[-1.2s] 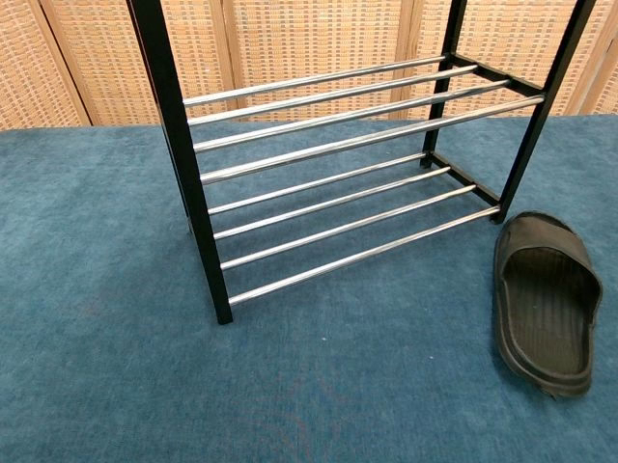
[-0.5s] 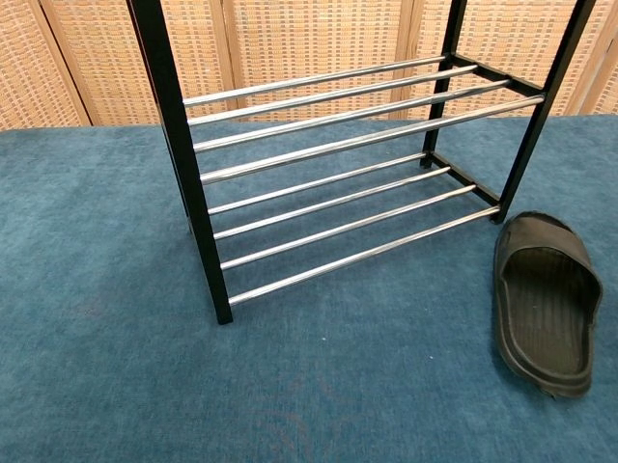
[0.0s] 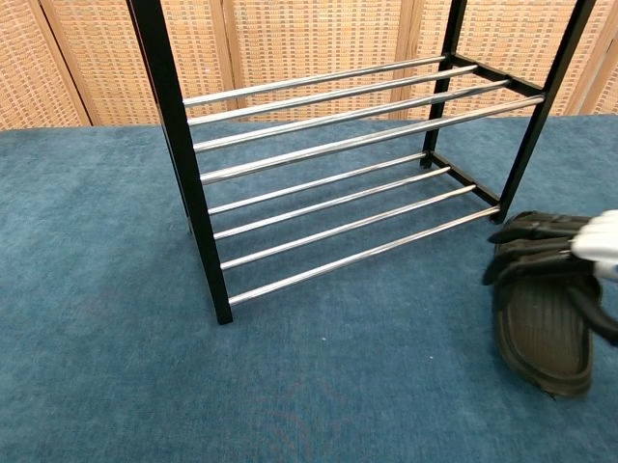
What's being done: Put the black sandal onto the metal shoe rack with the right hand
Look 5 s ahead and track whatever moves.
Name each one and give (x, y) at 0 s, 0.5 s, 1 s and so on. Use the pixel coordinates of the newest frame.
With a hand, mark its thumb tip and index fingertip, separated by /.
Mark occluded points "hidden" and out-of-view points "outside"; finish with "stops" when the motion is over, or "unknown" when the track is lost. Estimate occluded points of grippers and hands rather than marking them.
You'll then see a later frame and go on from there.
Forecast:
black sandal: (547, 303) (547, 303) (570, 301) (605, 278) (615, 276) (615, 276) (615, 276) (615, 276) (616, 274) (609, 263) (578, 241)
five-fingered robot hand: (570, 290)/(498, 308) (484, 319)/(431, 339) (577, 349)/(527, 365) outside outside outside outside outside outside outside (614, 282)/(591, 218)

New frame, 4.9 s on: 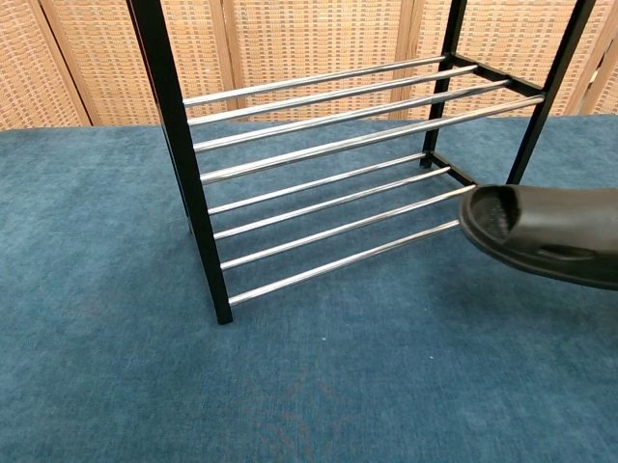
black sandal: (599, 241) (506, 224) (434, 201) (423, 195) (413, 188) (399, 178) (381, 173) (370, 177) (366, 188) stops
five-fingered robot hand: outside (552, 268)/(545, 207) (465, 249)/(483, 194) (445, 242)/(473, 195) (428, 237)/(461, 192) (413, 232)/(448, 186) (397, 227)/(428, 181) (390, 227)/(421, 173) (396, 236)/(432, 170) (438, 241)/(469, 172) (531, 226)/(549, 151)

